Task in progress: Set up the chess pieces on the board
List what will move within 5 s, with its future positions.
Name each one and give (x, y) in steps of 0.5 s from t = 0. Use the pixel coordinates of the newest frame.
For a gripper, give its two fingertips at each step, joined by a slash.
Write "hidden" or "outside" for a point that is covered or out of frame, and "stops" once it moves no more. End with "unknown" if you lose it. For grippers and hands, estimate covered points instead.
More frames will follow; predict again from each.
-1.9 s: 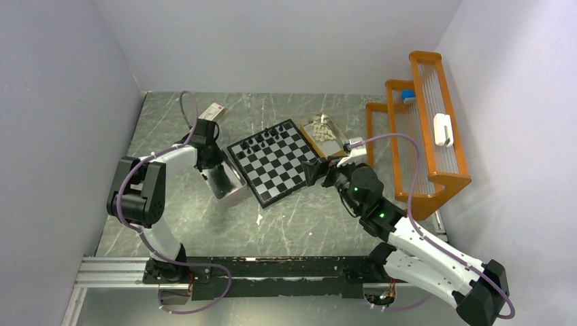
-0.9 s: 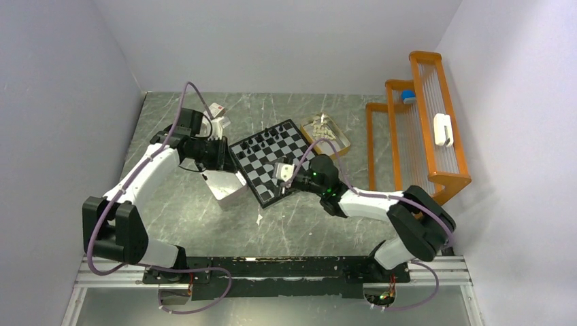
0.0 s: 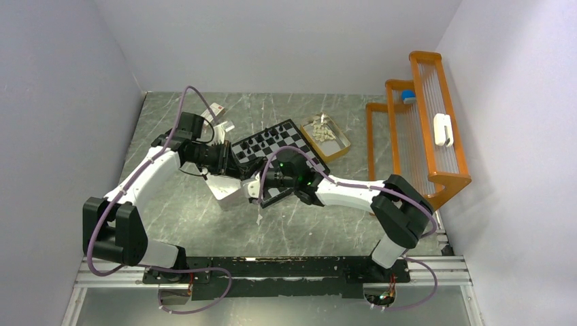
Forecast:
robot's left gripper: (243, 177)/(244, 177) (242, 171)/(243, 171) (240, 165)/(243, 165) (238, 161)/(243, 162) (234, 160)/(240, 161) (237, 161)/(241, 161) (239, 160)/(241, 160) (228, 132)/(230, 133) (229, 134)/(232, 134) (232, 139)/(234, 140) (236, 142)/(238, 143)
robot's right gripper: (240, 179)/(237, 167) (239, 171)/(239, 167) (237, 167)/(238, 162) (237, 167)/(237, 162) (237, 164)/(239, 159) (237, 163)/(239, 158) (235, 167)/(242, 152) (252, 172)/(270, 150) (267, 179)/(285, 159) (274, 176)/(294, 156) (276, 175)/(297, 154)

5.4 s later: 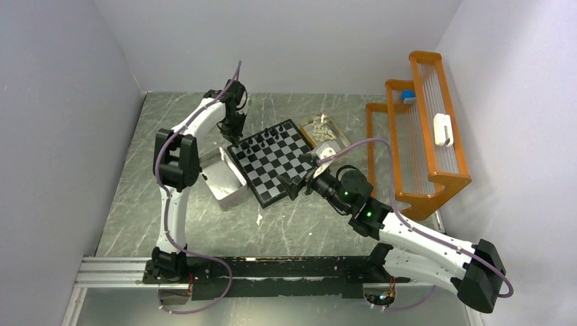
robot's left gripper: (237, 144)/(240, 144) (237, 145)/(239, 146) (237, 146)/(241, 147) (235, 144)/(242, 146) (219, 135)/(227, 136) (202, 160)/(210, 161) (202, 161)/(209, 162) stops

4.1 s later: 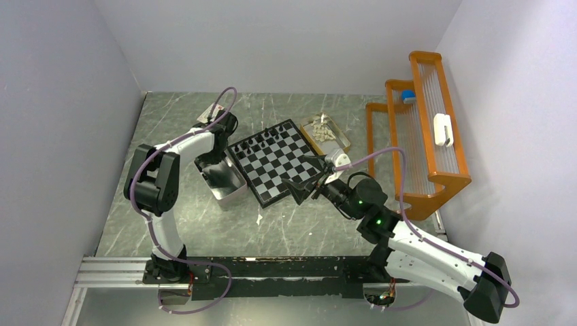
robot's left gripper: (199, 162)/(207, 163) (199, 164)/(207, 165) (201, 164)/(208, 165) (206, 162)/(213, 163) (201, 159)/(207, 159) (202, 161)/(207, 161) (203, 163)/(206, 163) (204, 162)/(206, 161) (221, 141)/(223, 141) (263, 155)/(265, 156) (271, 165)/(276, 166)
robot's right gripper: (283, 178)/(303, 156) (283, 177)/(303, 156) (283, 178)/(304, 157) (282, 178)/(303, 157) (282, 178)/(303, 157) (283, 178)/(303, 157) (283, 178)/(303, 157) (283, 177)/(304, 157) (288, 168)/(312, 155) (295, 167)/(320, 158) (295, 167)/(320, 159)

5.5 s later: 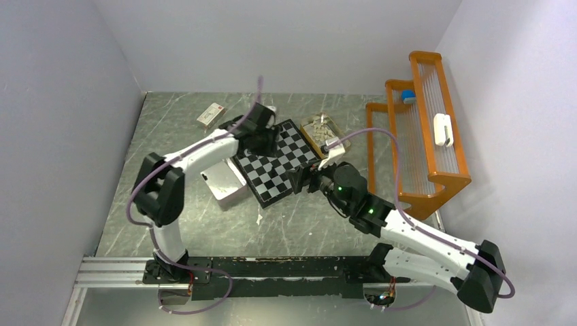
robot's left gripper: (264, 152)/(277, 154) (212, 137)/(236, 135) (188, 152)/(215, 154) stops
robot's right gripper: (286, 170)/(308, 162) (270, 168)/(278, 164) (265, 166)/(273, 163) (268, 167)/(275, 163) (270, 167)/(275, 165) (270, 167)/(273, 165) (273, 152)/(275, 151) (284, 123)/(286, 122) stops

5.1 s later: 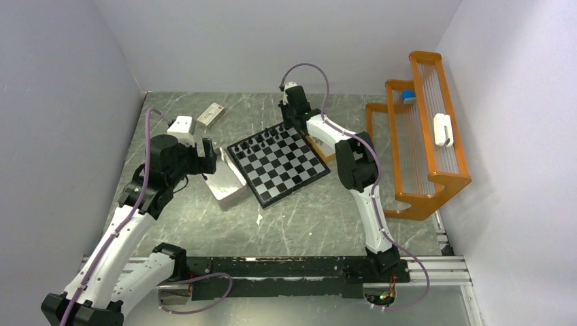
robot's left gripper: (188, 152)/(216, 154) (188, 152)/(216, 154) (188, 152)/(216, 154) (188, 152)/(216, 154) (188, 152)/(216, 154) (194, 157)/(217, 157) (218, 175)/(229, 174) (228, 184)/(239, 183) (231, 188)/(236, 187) (226, 171)/(227, 171) (212, 173)/(219, 173)
robot's right gripper: (285, 121)/(287, 120) (286, 121)/(288, 120) (286, 121)/(288, 121) (286, 122)/(290, 121) (285, 122)/(291, 121) (280, 114)/(302, 109) (285, 124)/(307, 119) (284, 125)/(306, 120) (284, 126)/(306, 120) (284, 127)/(306, 122) (282, 136)/(302, 131)

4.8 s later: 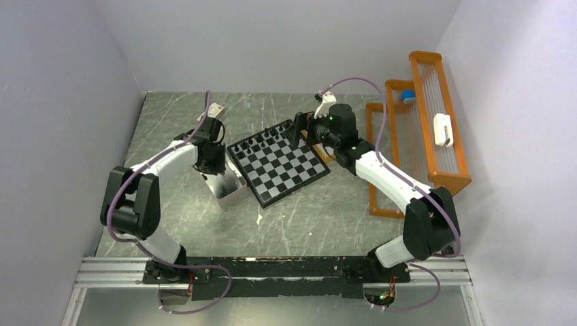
robot's left gripper: (218, 173)/(224, 173) (212, 172)/(220, 171) (214, 178)/(223, 177) (220, 182)/(233, 183) (207, 158)/(222, 155) (204, 170)/(215, 169) (204, 173)/(213, 174) (205, 176)/(213, 178) (206, 177)/(212, 178) (207, 171)/(214, 172) (202, 173)/(209, 174)
robot's right gripper: (283, 133)/(304, 128) (279, 137)/(299, 132) (288, 150)/(310, 149) (296, 152)/(319, 148) (302, 149)/(327, 145) (300, 156)/(325, 148) stops

